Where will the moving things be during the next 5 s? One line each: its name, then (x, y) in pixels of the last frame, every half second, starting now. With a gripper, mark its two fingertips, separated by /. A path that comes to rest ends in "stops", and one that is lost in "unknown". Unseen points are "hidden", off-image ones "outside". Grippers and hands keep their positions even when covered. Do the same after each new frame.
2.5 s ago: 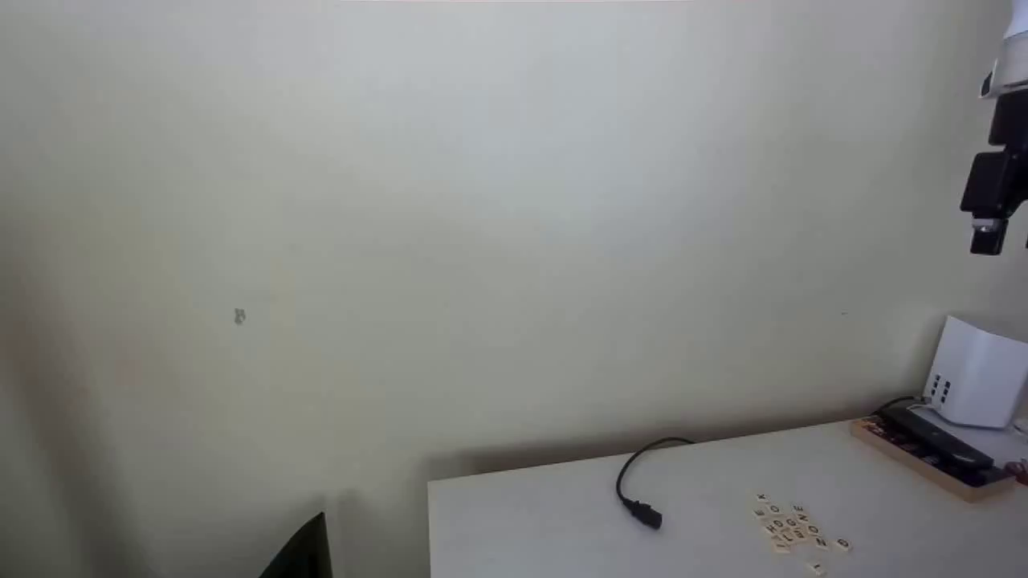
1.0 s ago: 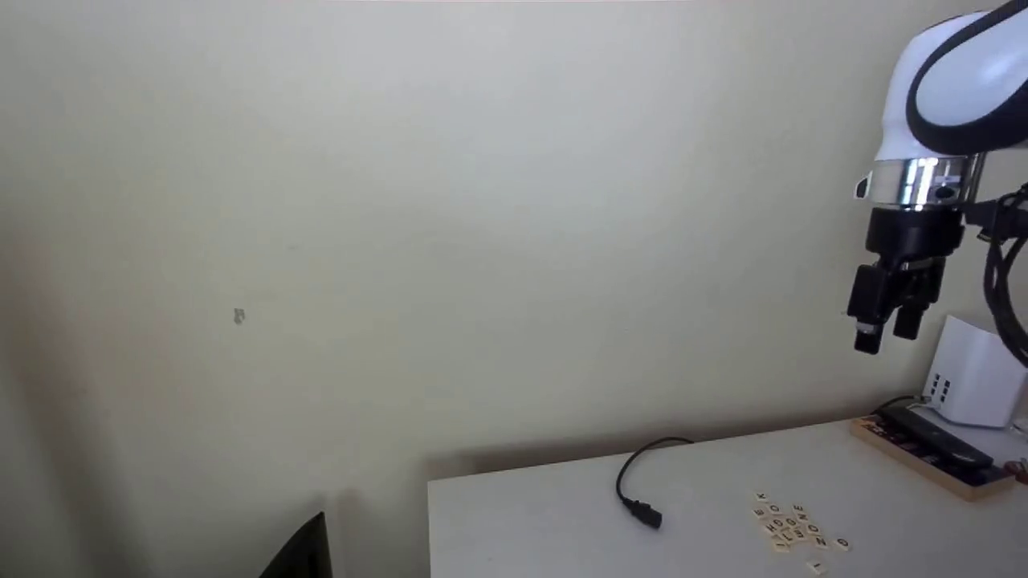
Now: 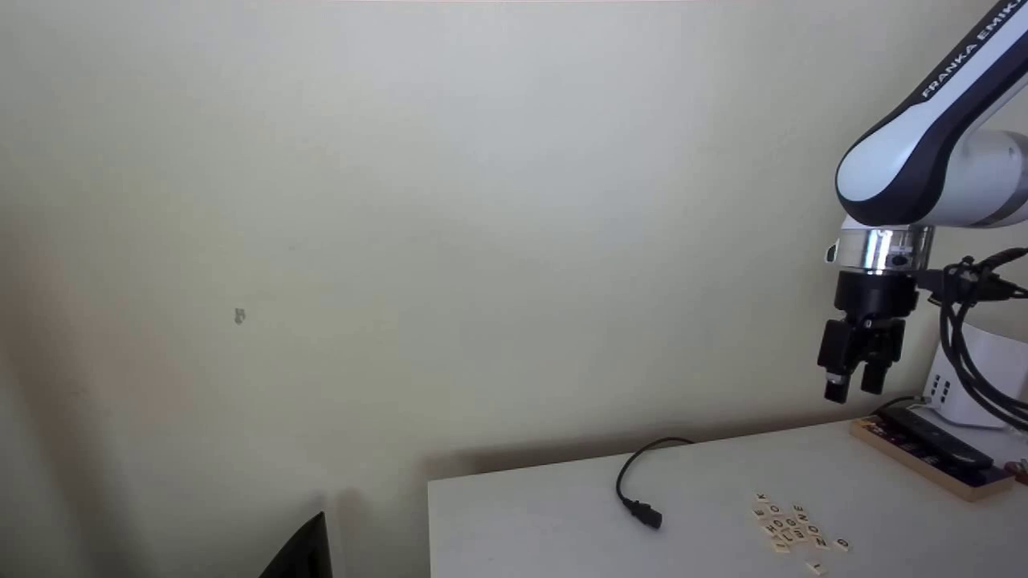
cream letter tile: (798, 509) (798, 509) (798, 509) (798, 509) (798, 509) (798, 509) (798, 509) (798, 509) (797, 506) (806, 498) (819, 498)
gripper: (871, 392)/(837, 400) (850, 406)/(815, 417) (839, 439)/(803, 453) (821, 463)/(802, 471) (804, 485)/(804, 485) (806, 497)/(806, 498) (804, 507)/(804, 507) (802, 507)/(802, 507) (799, 503)/(799, 503) (809, 496)/(808, 496) (824, 496)/(824, 496)

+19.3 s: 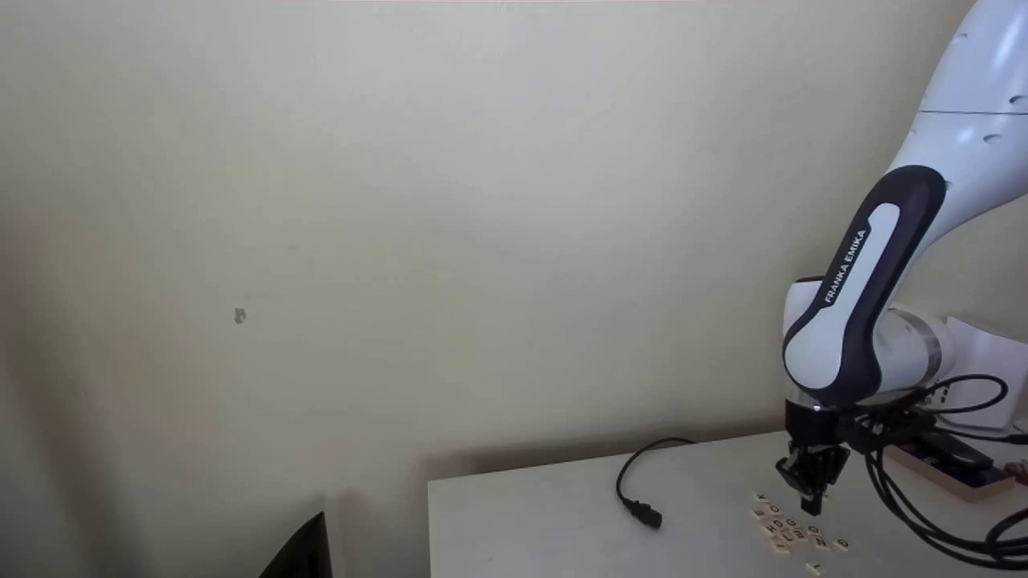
cream letter tile: (813, 530) (813, 530) (813, 530) (813, 528) (814, 524) (814, 519) (812, 515) stops

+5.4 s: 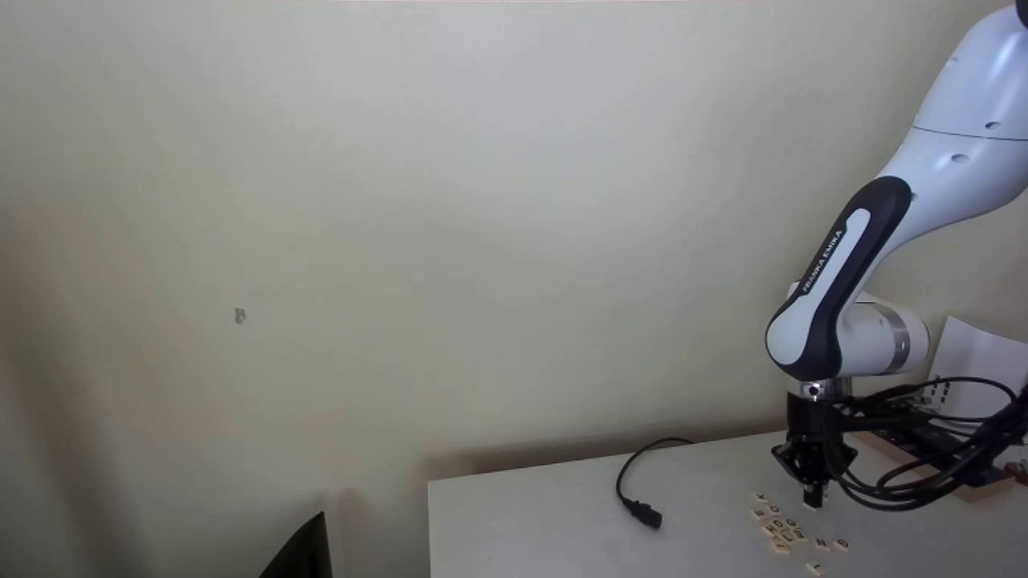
cream letter tile: (821, 543) (821, 543) (821, 543) (821, 543) (821, 543) (821, 543) (821, 543) (821, 543) (819, 539) (812, 527) (806, 519)
gripper: (815, 505)/(814, 505) (815, 505)/(814, 505) (810, 498)/(809, 498) (800, 496)/(800, 497) (809, 516)/(808, 516) (828, 532)/(828, 532) (836, 541)/(836, 541) (831, 541)/(831, 542) (829, 539)/(829, 540) (822, 524)/(822, 524) (811, 515)/(811, 515)

